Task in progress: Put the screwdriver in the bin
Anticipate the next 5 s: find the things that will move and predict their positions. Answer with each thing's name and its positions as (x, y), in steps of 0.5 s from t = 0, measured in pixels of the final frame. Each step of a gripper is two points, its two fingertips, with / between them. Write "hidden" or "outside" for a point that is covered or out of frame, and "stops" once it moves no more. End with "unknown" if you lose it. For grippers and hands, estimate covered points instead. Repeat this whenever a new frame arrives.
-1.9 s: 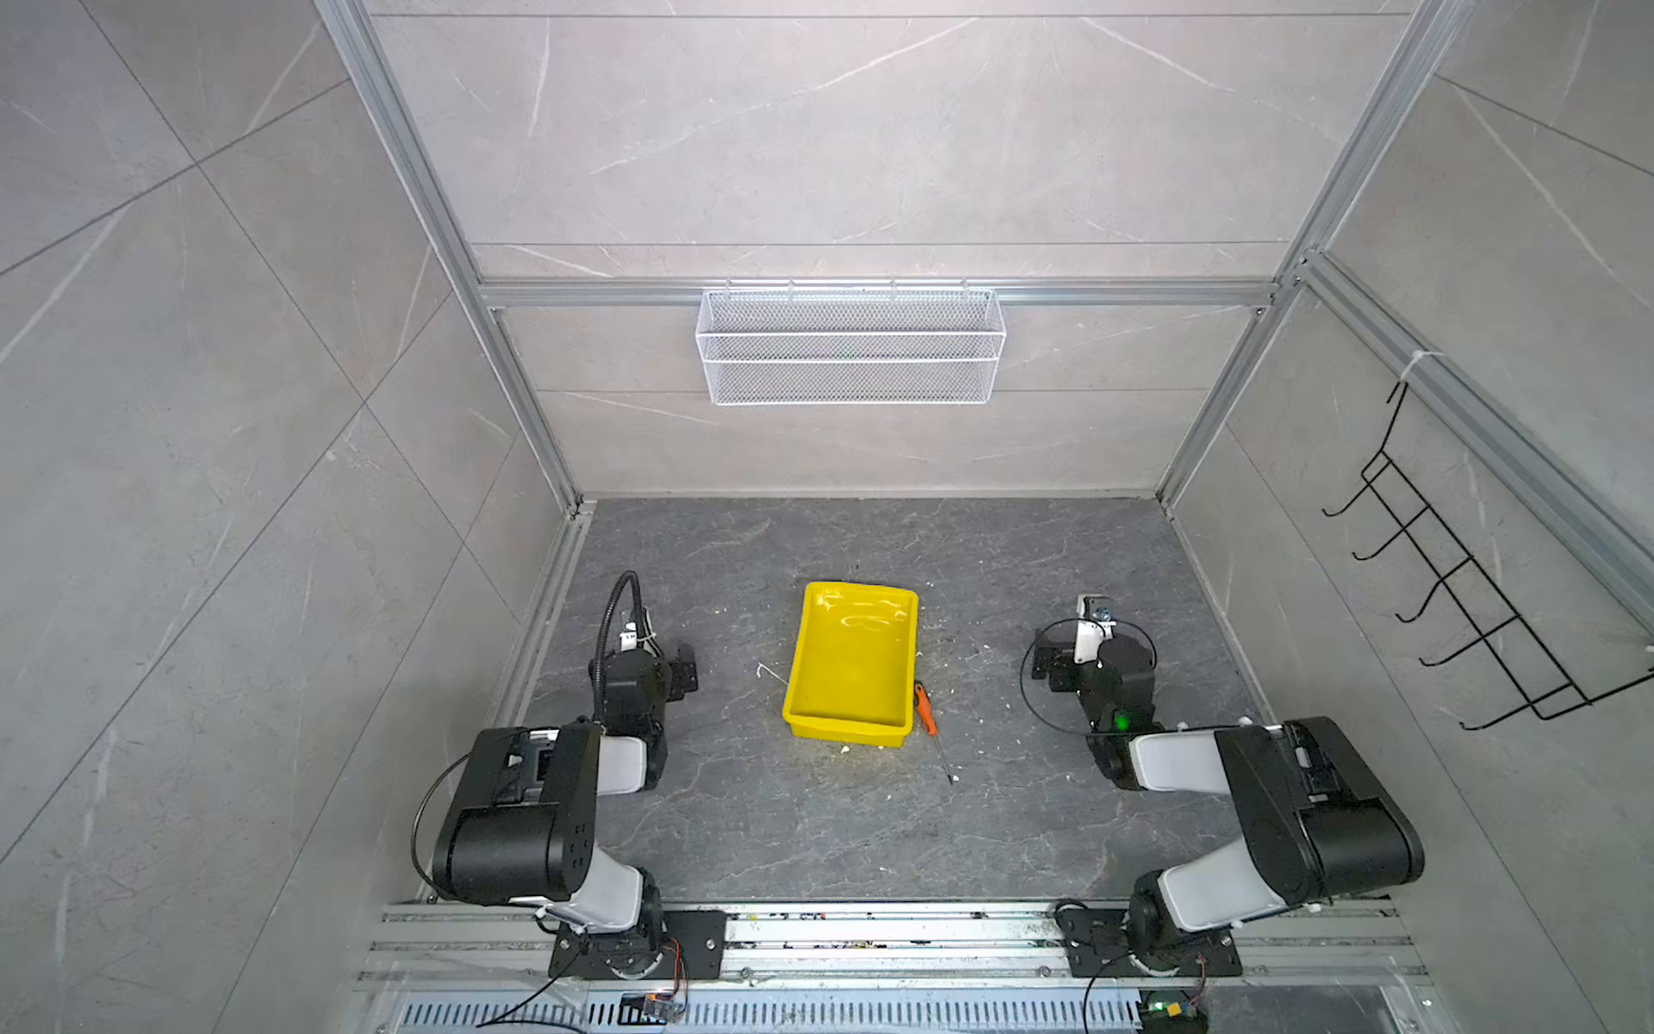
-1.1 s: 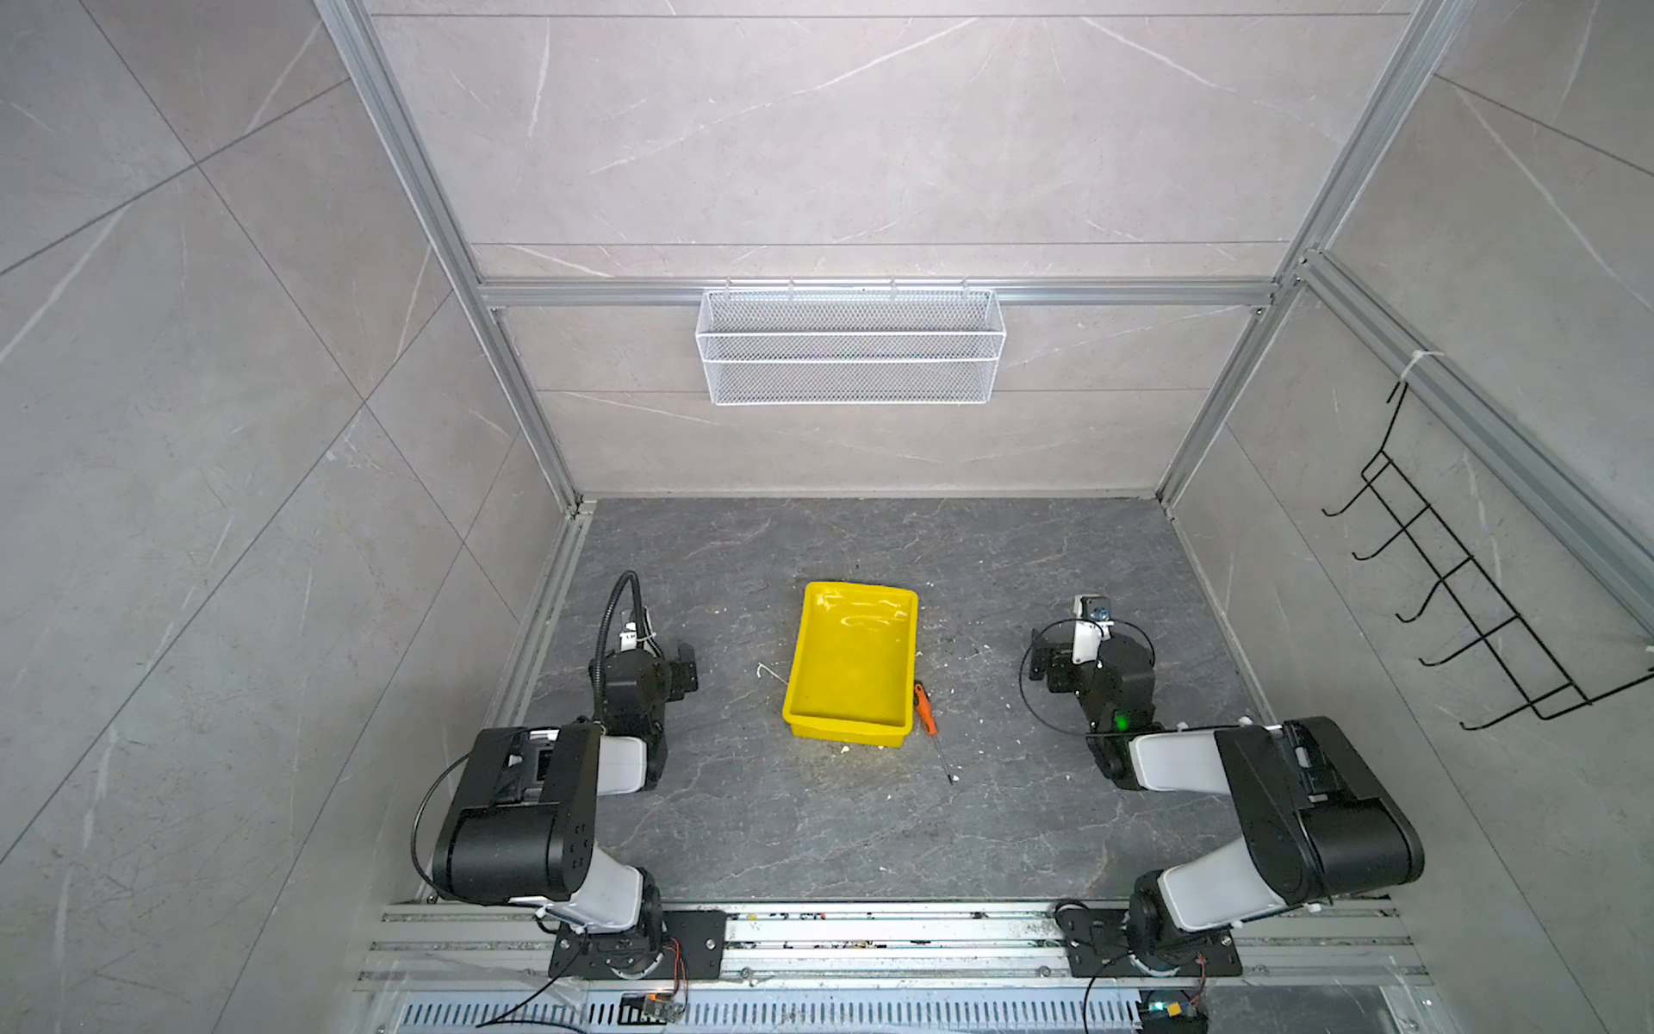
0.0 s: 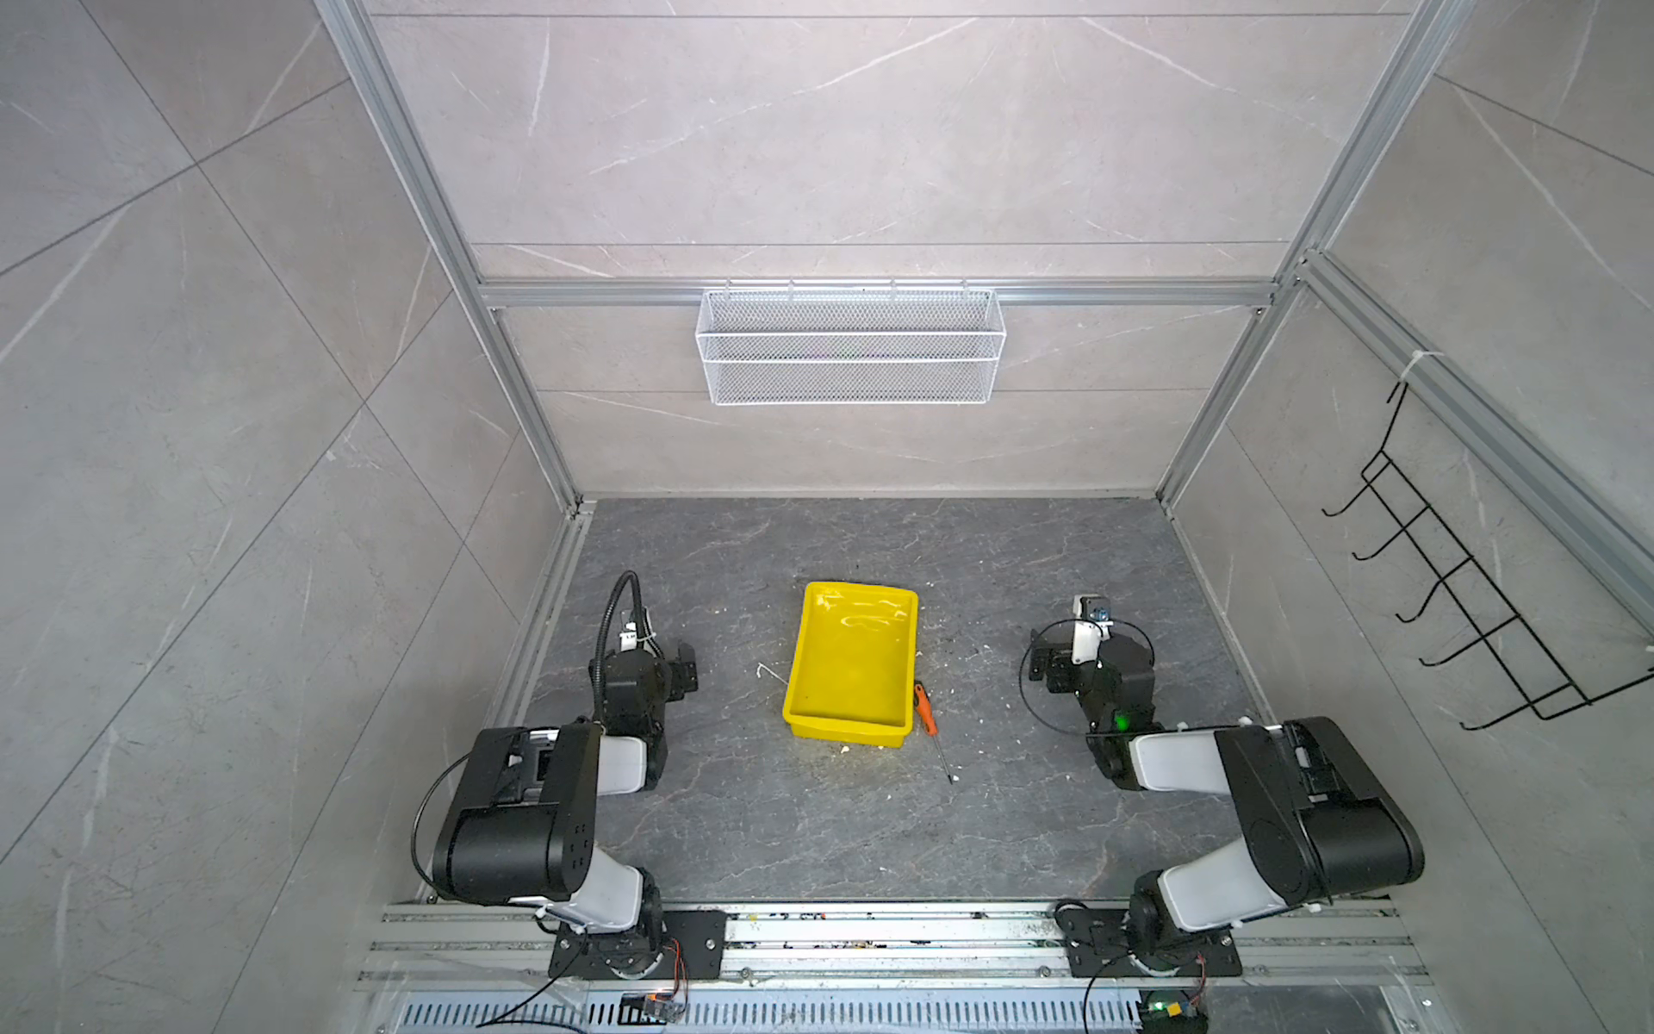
left gripper: (687, 646)/(610, 649) (687, 646)/(610, 649) (689, 648)/(612, 651) (699, 658)/(630, 657) (702, 653)/(665, 647) (708, 659)/(685, 651) (714, 665)/(693, 655) (718, 669)/(697, 657) (725, 671)/(706, 655) (737, 674)/(719, 654) (759, 597)/(739, 580)
right gripper: (1039, 641)/(1111, 641) (1030, 643)/(1100, 643) (990, 624)/(1028, 621) (980, 630)/(1003, 622) (1013, 627)/(1034, 619) (1029, 654)/(1047, 641) (965, 683)/(975, 666) (928, 701)/(936, 682) (918, 711)/(929, 692) (928, 711)/(945, 700) (951, 718)/(971, 712)

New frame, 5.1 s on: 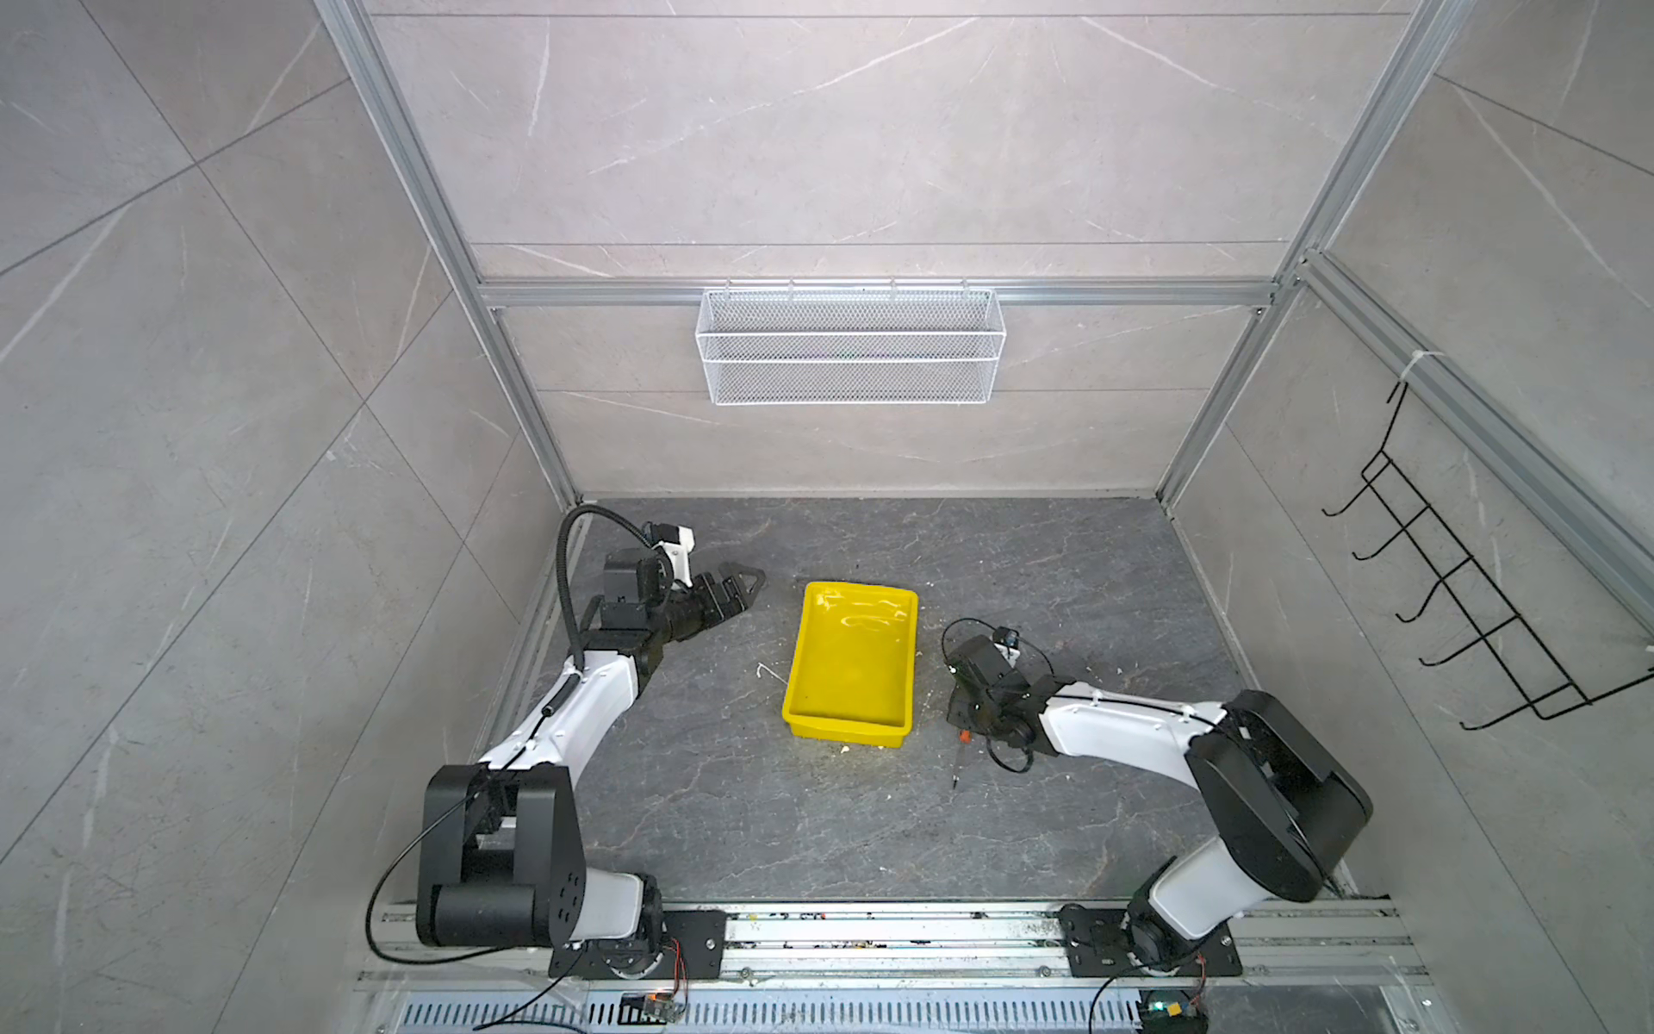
orange-handled screwdriver: (964, 734) (979, 750) (954, 706) (873, 667) (833, 667) stops
left gripper: (762, 584)/(742, 569) (793, 602)/(773, 587) (796, 597)/(778, 582) (768, 600)/(752, 592) (731, 634)/(709, 611) (726, 639)/(705, 613) (730, 635)/(709, 609) (733, 640)/(712, 614) (736, 643)/(715, 617) (739, 644)/(718, 618) (715, 637)/(692, 611)
right gripper: (954, 719)/(974, 713) (964, 734)/(985, 726) (946, 693)/(967, 690) (866, 651)/(886, 651) (823, 654)/(843, 654) (812, 654)/(835, 654) (825, 619)/(864, 627) (951, 602)/(996, 613) (1035, 657)/(1093, 654) (1047, 651)/(1115, 650) (1042, 644)/(1114, 644)

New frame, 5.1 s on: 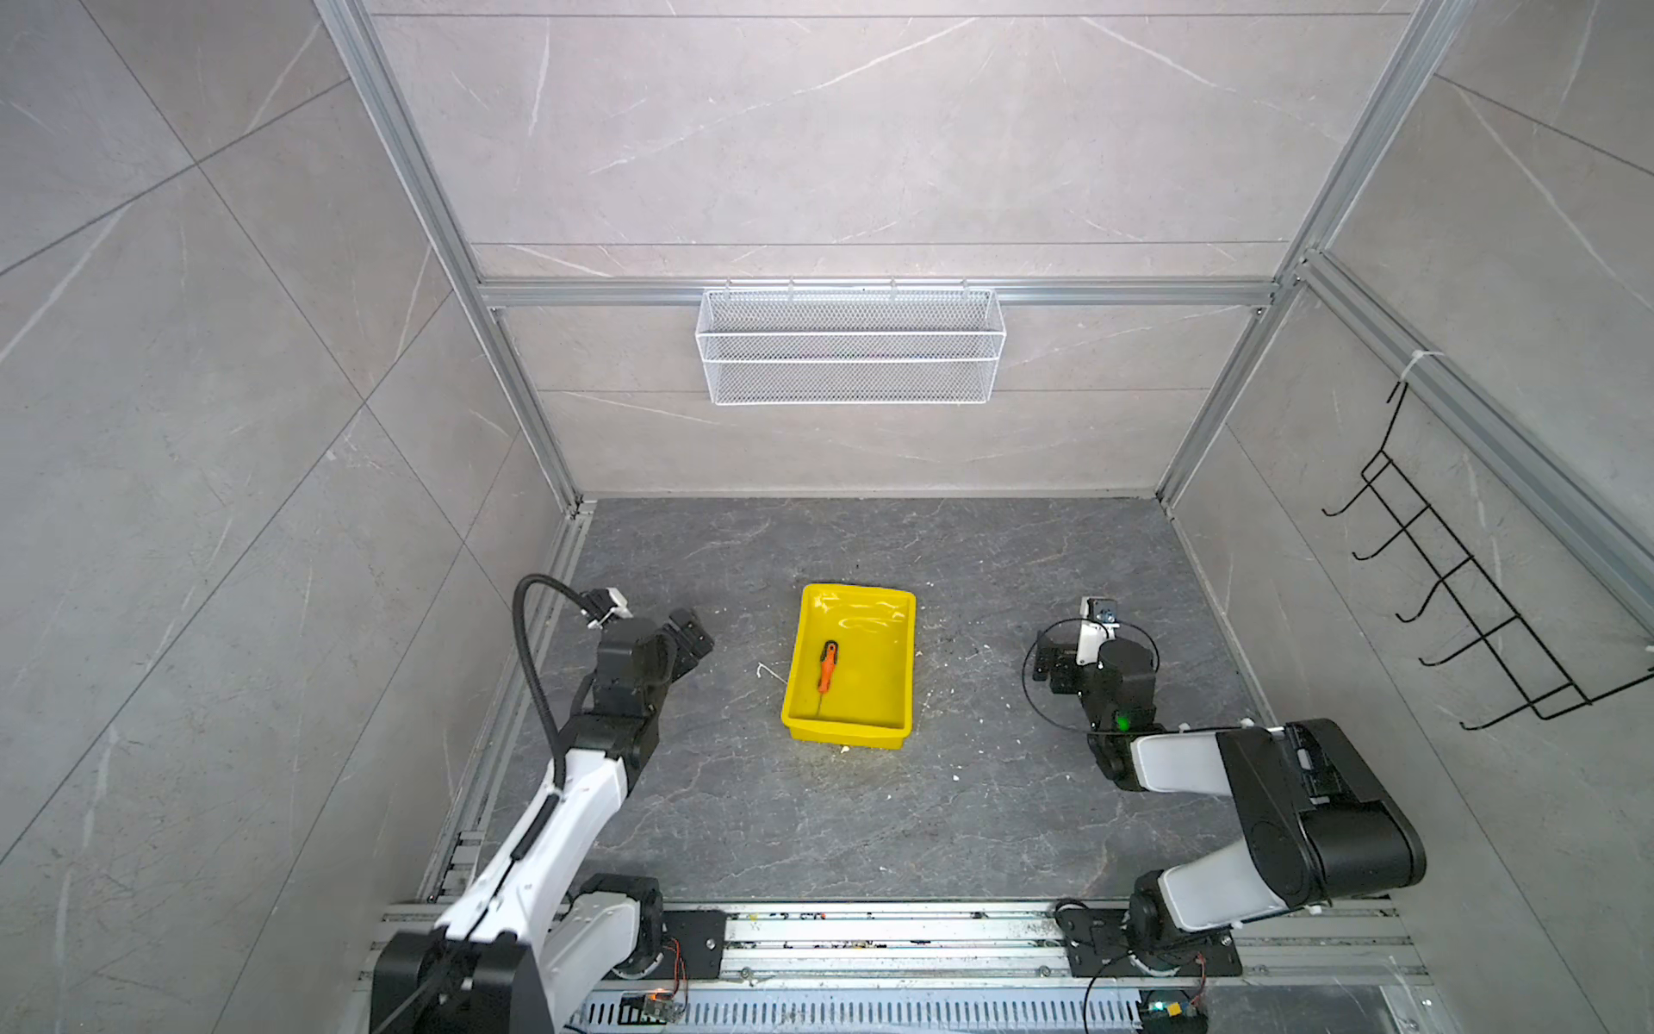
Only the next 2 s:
left gripper: (711, 636)/(687, 610) (680, 641)/(605, 646) (716, 651)/(633, 646) (703, 657)/(623, 659) (675, 623)/(597, 628)

